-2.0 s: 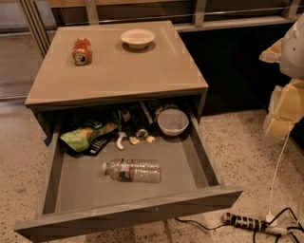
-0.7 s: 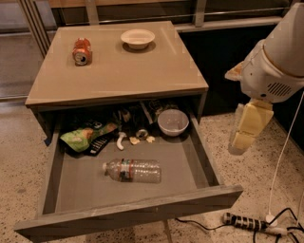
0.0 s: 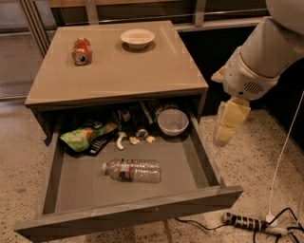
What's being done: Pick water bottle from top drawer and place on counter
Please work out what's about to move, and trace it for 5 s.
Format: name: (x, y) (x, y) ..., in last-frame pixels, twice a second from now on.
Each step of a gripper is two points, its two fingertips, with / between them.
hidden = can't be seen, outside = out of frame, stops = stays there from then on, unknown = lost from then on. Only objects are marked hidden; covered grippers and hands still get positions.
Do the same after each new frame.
robot gripper with yellow fingers: (219, 144)/(212, 78) (221, 136)/(217, 75) (228, 131)/(227, 69) (228, 133)/(225, 70) (214, 146)/(205, 83) (205, 153)/(194, 90) (200, 158)/(188, 95) (195, 160)/(182, 99) (190, 163)/(175, 103) (190, 152)/(179, 98) (188, 145)/(180, 95)

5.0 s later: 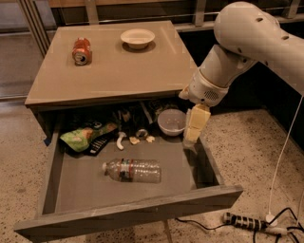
robot gripper with yellow fingers: (188, 145)/(180, 95) (185, 150)/(175, 101) (177, 163)/(165, 113) (173, 169)/(159, 119) (169, 168)/(155, 121) (165, 165)/(152, 121) (159, 170)/(145, 127) (156, 176)/(139, 134) (150, 178)/(133, 138) (143, 179)/(126, 141) (136, 180)/(120, 145)

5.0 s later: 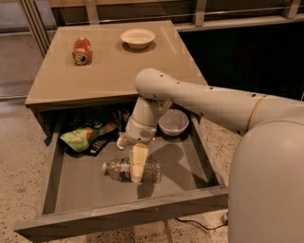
clear plastic water bottle: (133, 171) (133, 171) (133, 171) (133, 171) (133, 171) (133, 172) (135, 174) (136, 178) (137, 183) stops
robot gripper with yellow fingers: (136, 180)/(120, 145) (130, 177)/(122, 157) (129, 177)/(122, 159) (132, 179)/(121, 152) (135, 180)/(120, 146) (134, 185)/(121, 153) (133, 190)/(122, 162) (131, 190)/(123, 166) (128, 186)/(123, 174) stops

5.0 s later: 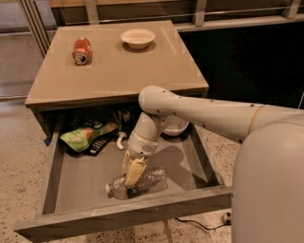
clear plastic water bottle: (138, 184) (145, 173) (154, 163) (159, 153) (163, 137) (169, 117) (171, 116) (185, 106) (194, 97) (198, 89) (202, 81)
robot gripper with yellow fingers: (128, 186)/(124, 175) (135, 176)/(131, 166) (144, 168)/(140, 156) (148, 158)/(145, 147) (152, 141)/(148, 131) (157, 119)/(153, 110) (161, 119)/(156, 109) (173, 108)/(170, 98) (181, 98)/(178, 89) (185, 91)/(182, 82) (188, 82)/(185, 74)

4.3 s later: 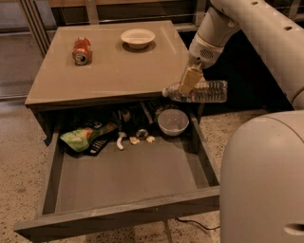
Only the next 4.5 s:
clear plastic water bottle: (196, 92) (200, 84) (204, 76) (203, 71) (192, 73) (180, 76) (176, 76) (176, 76) (177, 79) (178, 83)
robot gripper with yellow fingers: (184, 94)/(181, 84) (187, 85)/(184, 77) (191, 77)/(187, 69) (189, 72)/(186, 65) (179, 75)/(176, 68) (168, 79)/(165, 71) (165, 80)/(161, 72) (165, 79)/(161, 71) (165, 82)/(162, 69) (166, 85)/(163, 66)

